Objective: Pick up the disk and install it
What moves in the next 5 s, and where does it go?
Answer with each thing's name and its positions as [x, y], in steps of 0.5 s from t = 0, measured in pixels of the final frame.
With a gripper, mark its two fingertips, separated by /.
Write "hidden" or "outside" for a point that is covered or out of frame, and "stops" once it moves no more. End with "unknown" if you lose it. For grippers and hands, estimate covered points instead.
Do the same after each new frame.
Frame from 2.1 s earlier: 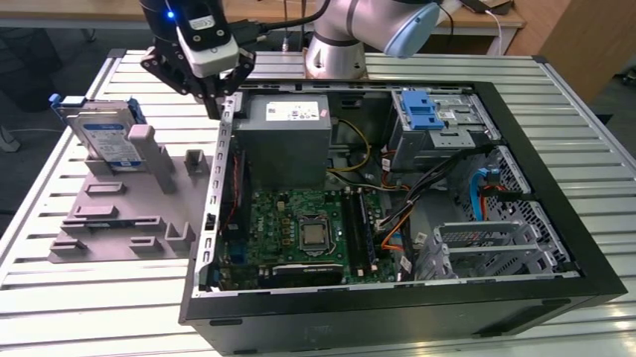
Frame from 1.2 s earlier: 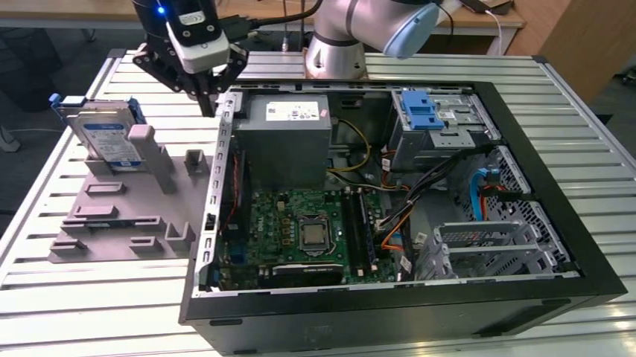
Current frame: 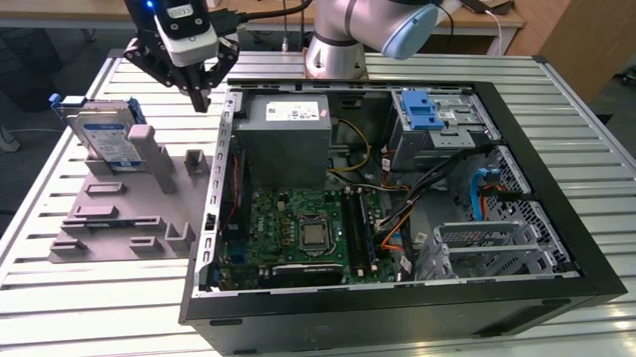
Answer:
gripper: [207, 110]/[206, 110] [204, 106]/[203, 106] [197, 104]/[196, 104] [188, 103]/[188, 103] [183, 103]/[183, 103] [178, 103]/[177, 103] [170, 102]/[170, 102] [167, 102]/[167, 102] [163, 102]/[163, 102] [158, 102]/[157, 102] [154, 102]/[154, 102]

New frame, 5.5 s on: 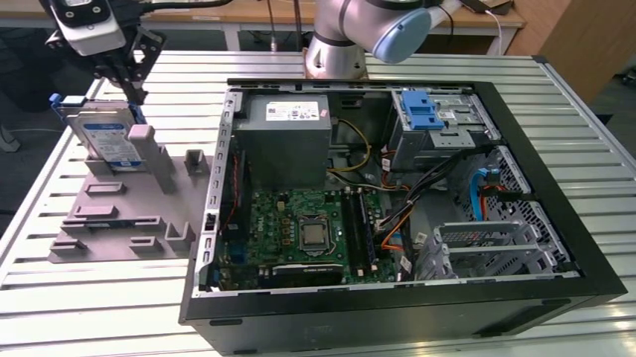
gripper: [143, 102]/[143, 102] [136, 101]/[136, 101] [134, 101]/[133, 101] [130, 101]/[130, 101] [128, 100]/[127, 100] [118, 96]/[117, 96] [101, 94]/[101, 94] [101, 94]/[100, 94] [95, 94]/[95, 94] [88, 93]/[87, 93] [83, 91]/[83, 91]

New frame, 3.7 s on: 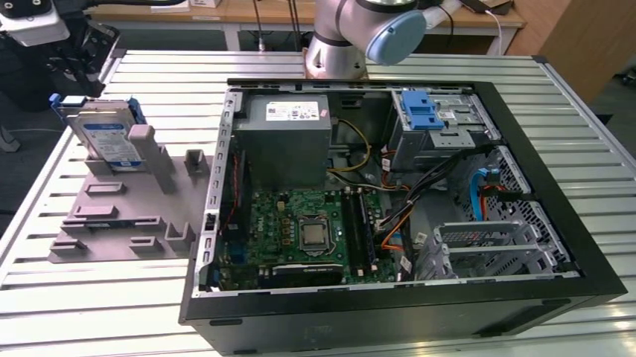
gripper: [100, 94]/[99, 94] [92, 94]/[92, 94] [85, 93]/[85, 93] [81, 90]/[81, 90] [77, 89]/[77, 89] stops

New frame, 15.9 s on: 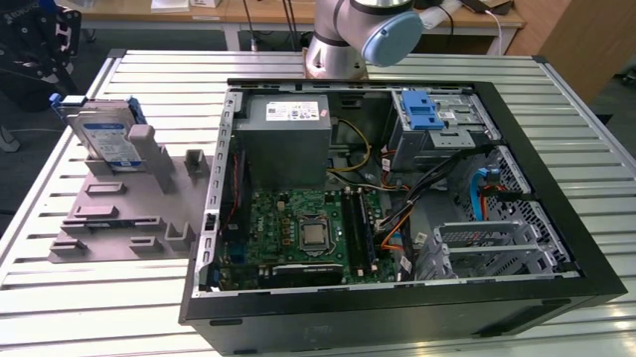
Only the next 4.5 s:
gripper: [73, 92]/[72, 93] [72, 93]/[72, 93] [72, 94]/[72, 94] [72, 94]/[72, 95] [73, 94]/[73, 95] [74, 92]/[68, 98] [76, 88]/[65, 103] [78, 84]/[61, 106] stops

